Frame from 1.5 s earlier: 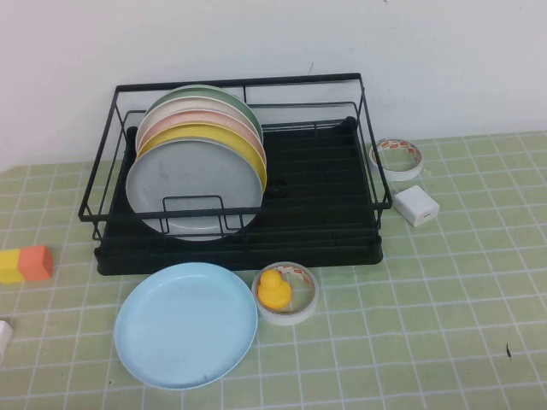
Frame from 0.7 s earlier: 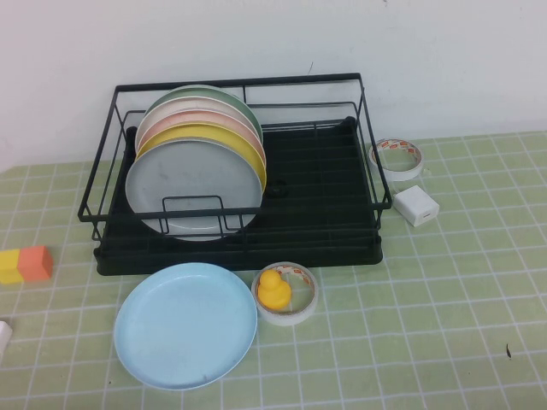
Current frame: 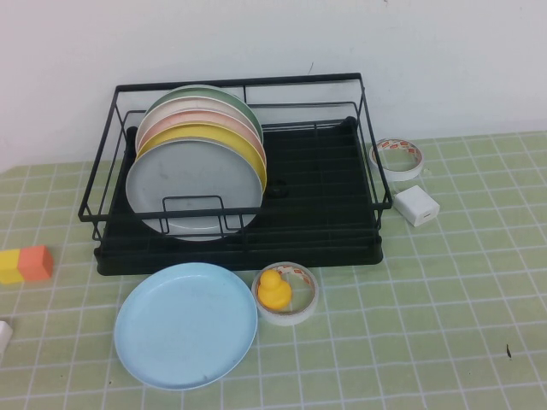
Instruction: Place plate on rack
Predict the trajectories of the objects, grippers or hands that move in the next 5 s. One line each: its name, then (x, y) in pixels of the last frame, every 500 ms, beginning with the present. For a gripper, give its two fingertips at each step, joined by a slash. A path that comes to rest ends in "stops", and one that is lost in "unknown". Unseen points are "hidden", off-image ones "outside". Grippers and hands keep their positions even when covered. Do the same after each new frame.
light blue plate: (185, 325) (185, 325) (185, 325) (185, 325) (185, 325) (185, 325) (185, 325) (173, 325) (159, 334) (130, 322) (86, 311)
robot's left gripper: outside outside outside outside outside outside outside outside outside outside/(37, 364) outside/(26, 359)
robot's right gripper: outside outside outside (455, 311)/(455, 311) (285, 329)/(285, 329) (232, 331)/(248, 334) (241, 322)/(259, 326) (232, 325)/(244, 328) (234, 334)/(234, 334) (210, 266)/(211, 266) (170, 252)/(171, 251)

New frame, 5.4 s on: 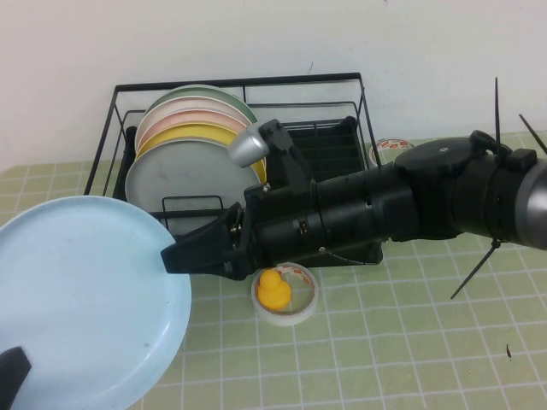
light blue plate: (81, 305) (41, 259) (101, 228) (146, 205) (191, 182) (206, 175) (202, 162) (199, 170) (196, 180) (195, 187) (200, 188)
robot's left gripper: (3, 362)/(12, 360) outside (22, 223)/(31, 230) (140, 147)/(144, 155) (169, 145)/(173, 152) (171, 152)/(174, 159) (160, 132)/(164, 139) (158, 149)/(162, 156) (155, 144)/(158, 152) (153, 142)/(156, 149) (160, 159)/(163, 166)
robot's right gripper: (166, 258)/(172, 252) (249, 174)/(259, 163) (449, 221)/(450, 220) (513, 230)/(513, 230) (520, 238)/(521, 238) (521, 240)/(522, 239) (526, 246)/(527, 245) (535, 244)/(535, 243) (539, 237)/(539, 236) (532, 243)/(532, 242) (530, 263)/(531, 263)

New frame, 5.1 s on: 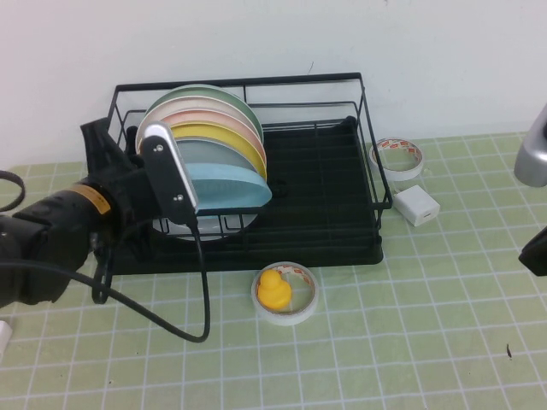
light blue plate: (201, 189) (197, 205) (190, 206) stops
robot's left gripper: (163, 162)/(166, 169) (167, 165)/(176, 180) (144, 119)/(177, 158) (68, 86)/(85, 87) outside outside outside outside outside outside outside
robot's right gripper: (530, 263)/(531, 263) (535, 262)/(535, 262) (536, 262)/(536, 261) outside outside outside stops

